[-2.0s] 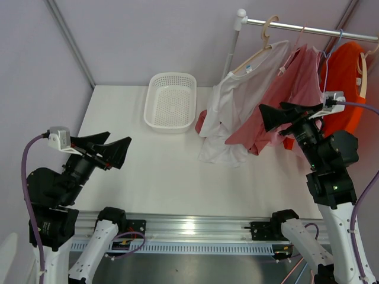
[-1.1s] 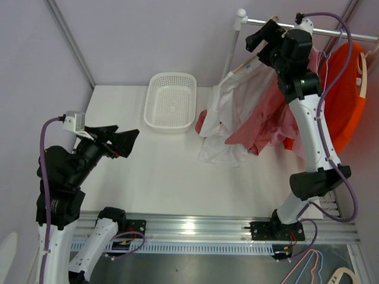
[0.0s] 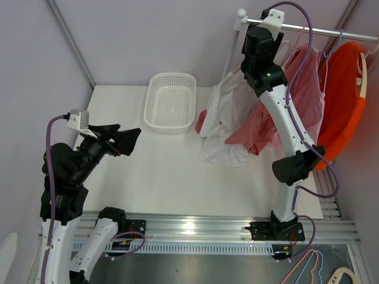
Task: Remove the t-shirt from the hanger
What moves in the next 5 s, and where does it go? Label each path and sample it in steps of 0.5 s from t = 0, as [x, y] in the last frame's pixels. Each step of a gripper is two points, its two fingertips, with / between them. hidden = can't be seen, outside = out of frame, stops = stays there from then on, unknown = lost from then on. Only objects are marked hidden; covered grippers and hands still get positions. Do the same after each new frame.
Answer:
white t-shirt: [237, 108] [237, 108] [239, 117] [237, 122] [238, 130] [229, 139] [226, 141] [226, 142] [225, 149] [213, 146] [199, 128]
beige hanger: [258, 58] [258, 58] hidden hidden hidden [229, 101] [229, 101] [230, 102] [236, 116] [239, 138] [240, 114]
robot's left gripper: [120, 124]/[140, 127] [120, 124]/[140, 128] [120, 125]/[140, 128] [124, 125]/[143, 133] [149, 131]/[162, 147] [186, 137]/[203, 153] [211, 143]/[219, 152] [221, 180]/[221, 180] [220, 181]/[220, 181] [208, 140]/[208, 140] [191, 82]/[191, 82]
robot's right gripper: [254, 42]/[270, 47] [255, 43]/[273, 49] [265, 47]/[266, 47] [263, 39]/[264, 39] [263, 68]/[264, 69] [241, 76]/[242, 77] [233, 81]/[234, 81] [237, 79]/[238, 79] [232, 92]/[232, 92] [244, 121]/[245, 121] [246, 85]/[247, 86]

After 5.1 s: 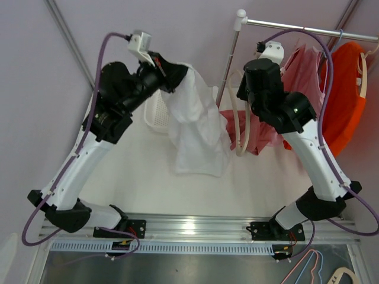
white t-shirt: [197, 125] [178, 92] [188, 76] [178, 99] [180, 112] stops
beige hanger: [240, 111] [251, 77] [251, 65] [257, 62] [254, 63] [259, 65] [256, 61] [258, 59] stops
robot's left gripper: [189, 66]/[189, 66] [191, 18]/[191, 18] outside [169, 42]/[169, 42] [184, 89]/[184, 89] [175, 107]/[187, 99] [174, 84]/[194, 79] [197, 80]/[217, 89] [211, 86]/[229, 100] [216, 90]/[234, 106] [216, 94]/[233, 110]
robot's right gripper: [245, 83]/[246, 83] [259, 52]/[260, 52] [256, 43]/[257, 43] [263, 42]/[264, 42] [257, 45]/[258, 45] [249, 48]/[265, 51] [293, 35]/[313, 44] [290, 55]/[307, 62] [291, 55]/[306, 61] [289, 53]/[298, 56] [294, 54]/[294, 55]

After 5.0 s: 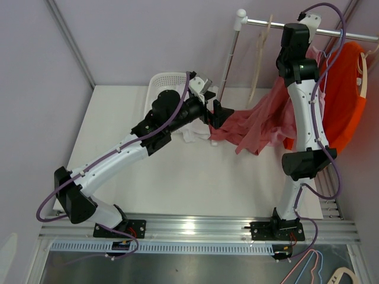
dusty red t-shirt: [261, 115] [261, 114] [259, 117] [256, 124] [255, 119] [252, 131] [248, 158] [244, 157] [242, 160] [238, 159] [218, 138]
pink wire hanger: hidden hidden hidden hidden [276, 84] [275, 87] [277, 91] [280, 100] [276, 85] [276, 72] [280, 64]
light pink t-shirt: [298, 112] [298, 114] [295, 117] [293, 118] stops
robot's left gripper: [216, 95]/[233, 110] [215, 96]/[233, 112] [233, 118]/[243, 142] [252, 136]/[259, 162] [254, 130]/[265, 151] [250, 161]/[250, 161] [256, 207]/[256, 207] [262, 137]/[262, 137] [244, 178]/[244, 178] [230, 164]/[230, 164] [215, 65]/[215, 65]
robot's right gripper: [294, 54]/[294, 54] [283, 49]/[283, 49] [298, 60]/[298, 60] [288, 68]/[288, 68] [287, 68]/[288, 68] [283, 68]/[283, 68] [284, 75]/[284, 75] [287, 75]/[287, 75] [287, 59]/[287, 59] [285, 38]/[285, 38] [296, 31]/[296, 31]

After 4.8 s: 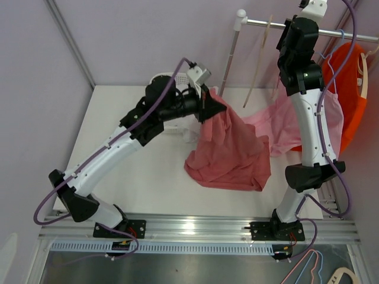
dusty red t-shirt: [230, 151] [194, 112] [178, 89] [184, 103] [184, 109] stops
light pink t-shirt: [291, 117] [291, 117] [290, 117] [290, 117] [290, 117] [289, 115] [290, 114] [289, 114] [288, 114] [285, 114] [284, 111]
blue wire hanger: [329, 69] [329, 68] [329, 67] [329, 68] [328, 69] [327, 69] [327, 69] [327, 69] [327, 69] [326, 69] [322, 62]
robot's left gripper: [225, 105]/[225, 105] outside [184, 9]/[184, 9] [173, 72]/[173, 72] [166, 90]/[166, 90] [168, 110]/[180, 100] [164, 106]/[179, 97] [168, 87]/[185, 79] [170, 81]/[188, 76] [157, 95]/[176, 91] [144, 71]/[165, 68]
robot's right gripper: [293, 34]/[293, 34] [292, 32]/[292, 32] [289, 36]/[289, 36] [283, 47]/[285, 48] [301, 50]/[312, 54] [337, 59]/[360, 71] [321, 61]/[342, 67] [321, 58]/[336, 61] [319, 56]/[332, 57] [322, 56]/[322, 56] [316, 51]/[317, 51]

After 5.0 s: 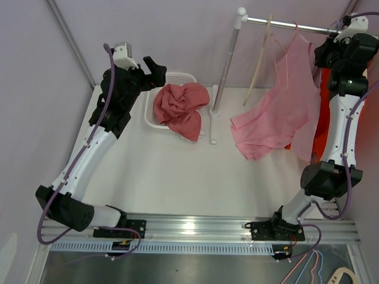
light pink t-shirt: [284, 111] [280, 123] [278, 134] [276, 137] [277, 138] [277, 145] [277, 152] [272, 143] [267, 142] [255, 152] [249, 158]
blue wire hanger: [322, 62] [323, 78] [319, 90] [312, 94] [310, 95] [308, 98] [310, 107] [304, 114] [294, 124] [290, 140] [292, 125]
robot's left gripper: [143, 71]/[165, 67] [167, 80]/[188, 89] [240, 133]/[245, 159] [269, 146]/[270, 171] [286, 175]/[285, 179] [285, 191]/[285, 191] [277, 205]/[277, 205] [286, 175]/[286, 175] [273, 148]/[273, 148] [262, 145]/[262, 145] [239, 172]/[239, 172]
robot's right gripper: [316, 50]/[317, 50] [325, 56]/[325, 56] [324, 76]/[324, 76] [312, 79]/[312, 79] [309, 81]/[309, 81] [307, 81]/[307, 82] [314, 87]/[314, 87] [308, 86]/[308, 86] [303, 93]/[303, 93] [294, 114]/[294, 114] [303, 104]/[303, 104]

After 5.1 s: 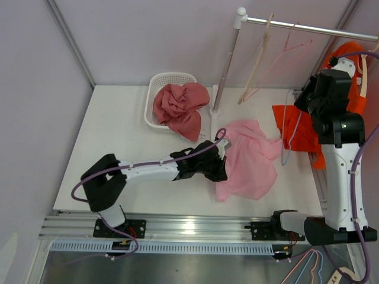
beige hanger: [258, 60] [257, 60] [257, 56] [252, 50] [255, 52] [266, 59] [267, 62] stops
pink wire hanger: [279, 64] [279, 64] [280, 65] [282, 66] [282, 64] [279, 63] [276, 65] [287, 66] [285, 64] [282, 64] [280, 64]
light pink t-shirt: [248, 160] [230, 139] [202, 100] [187, 79] [179, 78] [175, 86] [181, 99] [183, 107] stops
blue wire hanger: [293, 121] [297, 99] [299, 77] [295, 65] [291, 63] [292, 65] [298, 70] [306, 68] [304, 68] [301, 70] [300, 69]
robot's left gripper: [227, 177]/[227, 177] [229, 91]/[229, 91] [186, 25]/[186, 25] outside outside [155, 5]/[155, 5] [176, 61]/[176, 61] [177, 83]/[177, 83] [177, 97]/[188, 93] [174, 85]/[189, 79] [171, 77]/[187, 72]
robot's right gripper: [302, 96]/[303, 96] [313, 67]/[313, 67] [311, 51]/[312, 51] [302, 37]/[302, 37] [301, 35]/[301, 35] [299, 39]/[300, 39] [301, 46]/[325, 54] [359, 43]/outside [364, 63]/outside [362, 68]/[376, 76] [360, 70]/[371, 75]

